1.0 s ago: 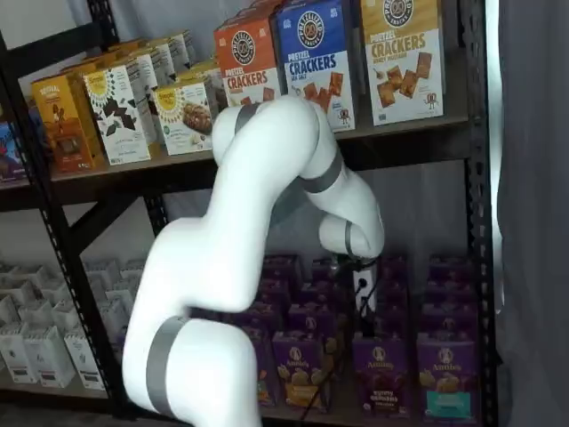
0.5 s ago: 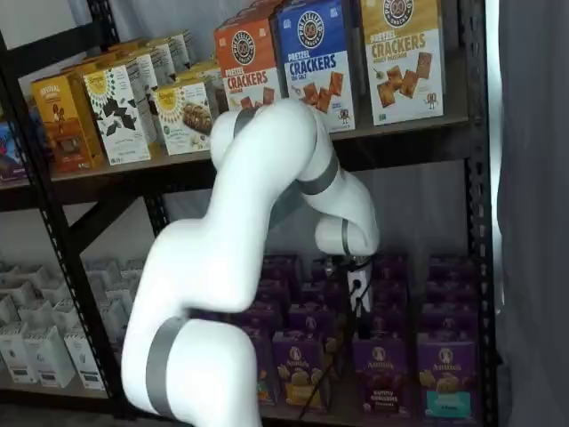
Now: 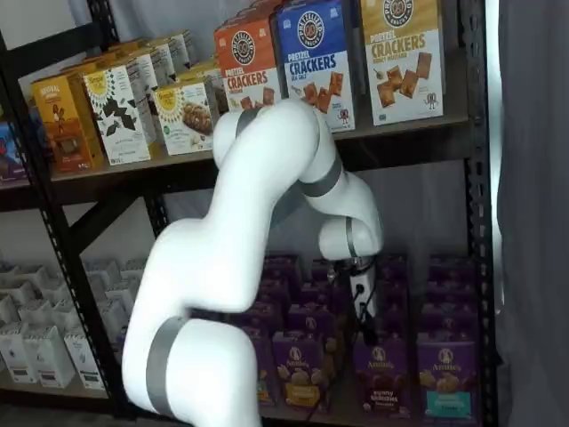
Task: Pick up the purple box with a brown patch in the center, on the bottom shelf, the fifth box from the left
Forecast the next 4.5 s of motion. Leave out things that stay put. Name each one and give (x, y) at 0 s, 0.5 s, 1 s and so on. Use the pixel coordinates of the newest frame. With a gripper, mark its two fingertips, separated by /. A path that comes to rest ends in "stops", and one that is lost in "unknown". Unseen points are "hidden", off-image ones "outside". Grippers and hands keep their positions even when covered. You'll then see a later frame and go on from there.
purple Bunny Grahams box with brown patch: (381, 375) (381, 375) (381, 375) (381, 375) (381, 375) (381, 375) (382, 375) (381, 374) (374, 378) (364, 382)
gripper: (371, 339)/(374, 311) (372, 348)/(375, 320) (376, 355)/(378, 327) (378, 358)/(380, 331) (380, 359)/(382, 336) (382, 357)/(383, 341) (382, 357)/(383, 343) (381, 357)/(382, 346) (375, 360)/(377, 349) (359, 363)/(361, 351)

